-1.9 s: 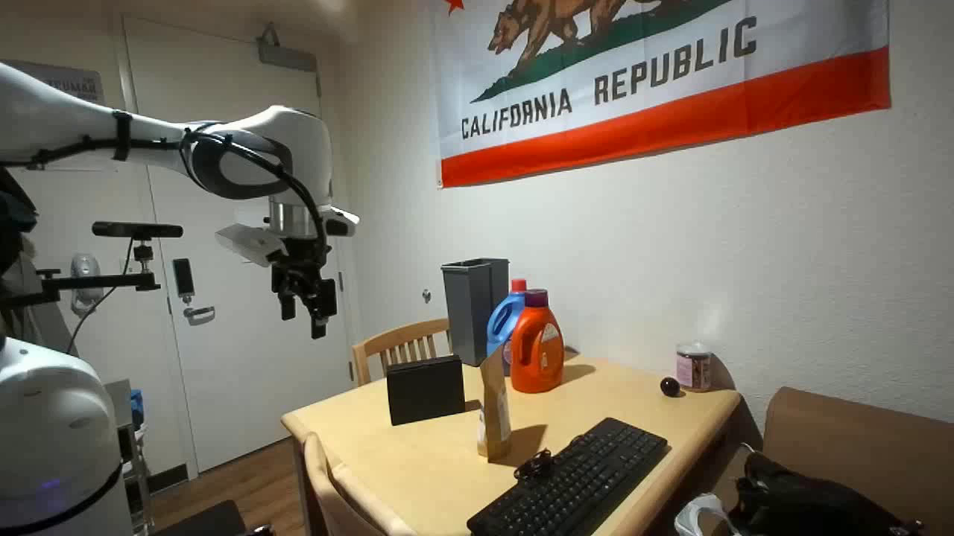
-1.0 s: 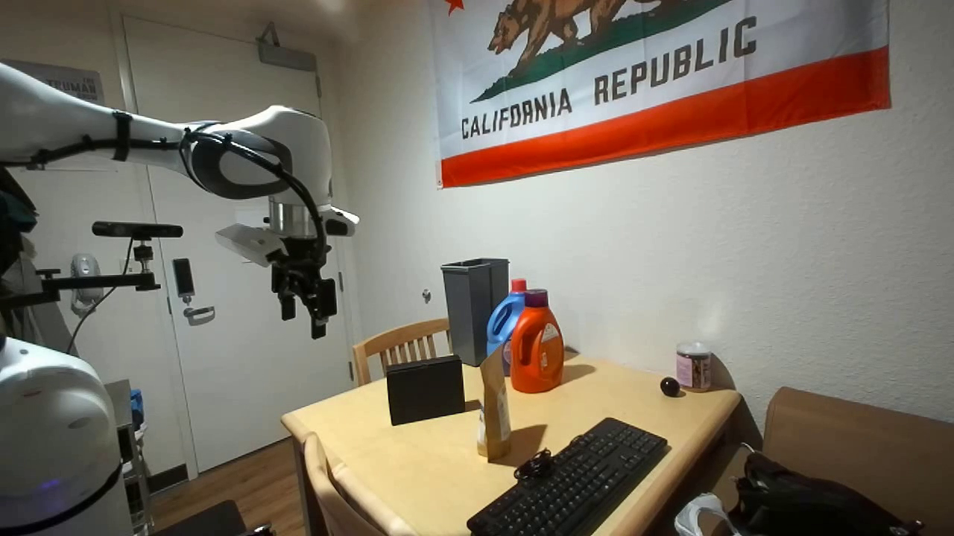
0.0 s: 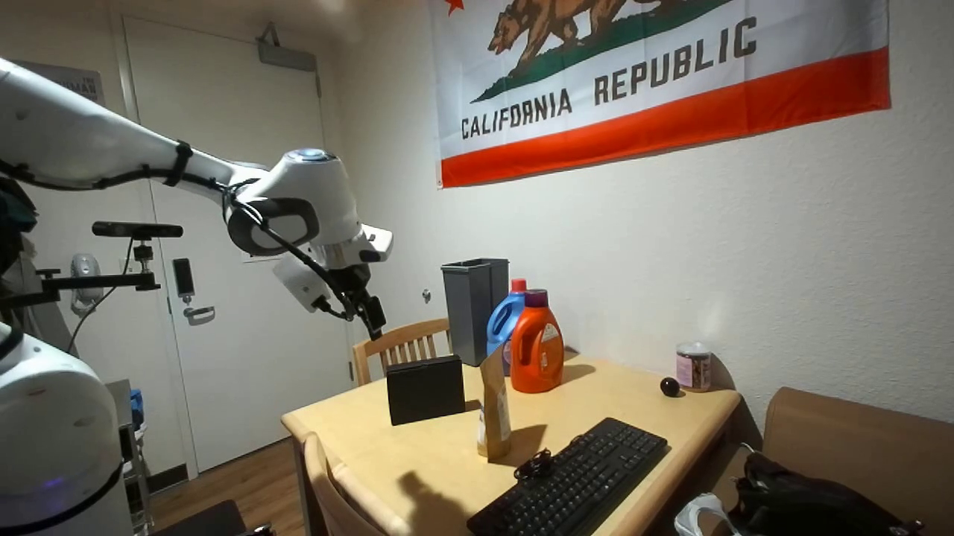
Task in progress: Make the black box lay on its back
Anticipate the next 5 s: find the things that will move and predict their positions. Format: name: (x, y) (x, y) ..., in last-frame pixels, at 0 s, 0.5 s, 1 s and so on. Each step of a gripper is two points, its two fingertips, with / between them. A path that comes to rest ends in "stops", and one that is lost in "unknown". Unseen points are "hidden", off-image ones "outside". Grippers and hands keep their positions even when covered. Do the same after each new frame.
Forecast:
gripper: (377, 337)/(354, 316) (376, 342)/(352, 321) (387, 338)/(364, 319) (418, 340)/(393, 327) (418, 340)/(393, 328) (418, 347)/(401, 327) (429, 361)/(416, 341) (436, 365)/(423, 347) (437, 366)/(424, 349) (432, 373)/(419, 356) (430, 378)/(417, 361)

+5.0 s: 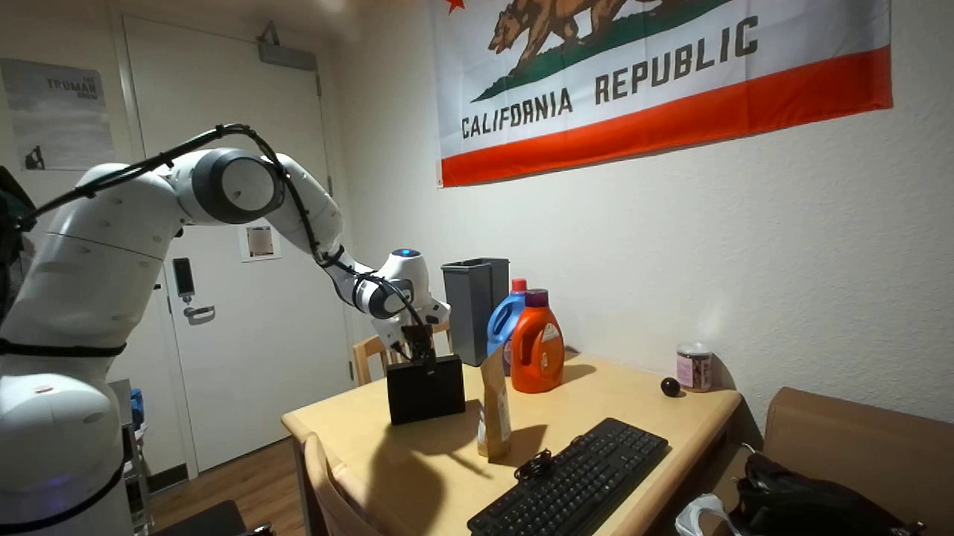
black box: (425, 390) (424, 383) (411, 361) (419, 360) (422, 364) (423, 368) (424, 372) (425, 374) (426, 376) stops
gripper: (430, 378)/(417, 361) (429, 371)/(422, 362) (413, 355)/(406, 343) (429, 357)/(424, 342) (439, 378)/(435, 362) (438, 377)/(433, 361) (430, 368)/(426, 352) (434, 380)/(431, 363) (436, 383)/(434, 366) (443, 380)/(438, 364) (444, 380)/(440, 364)

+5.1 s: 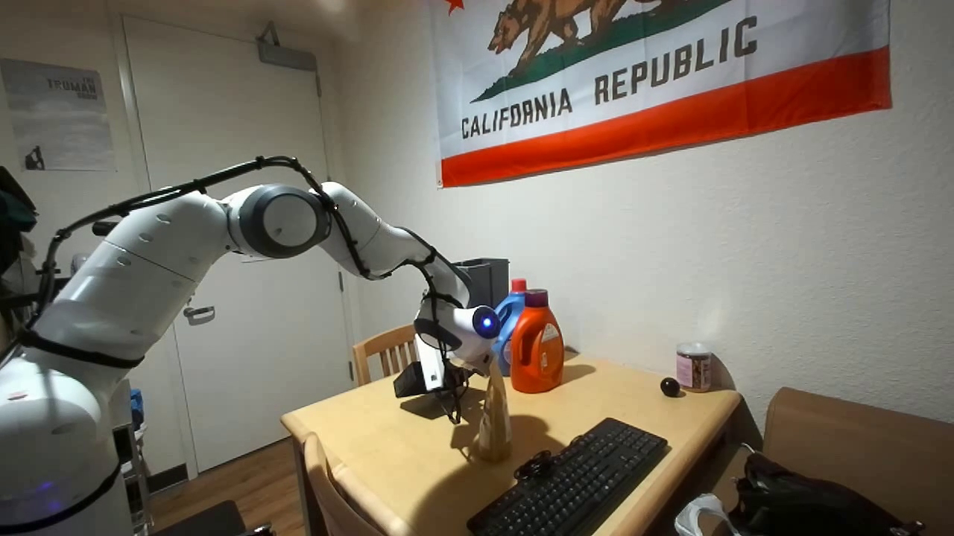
black box: (432, 378) (436, 388) (438, 392) (439, 395) stops
gripper: (444, 380)/(440, 364) (445, 382)/(440, 365) (447, 388)/(442, 371) (449, 392)/(443, 375) (454, 406)/(444, 378) (452, 395)/(438, 369) (432, 340)/(409, 324) (399, 311)/(375, 302) (398, 309)/(377, 302) (401, 335)/(384, 327) (394, 357)/(380, 349)

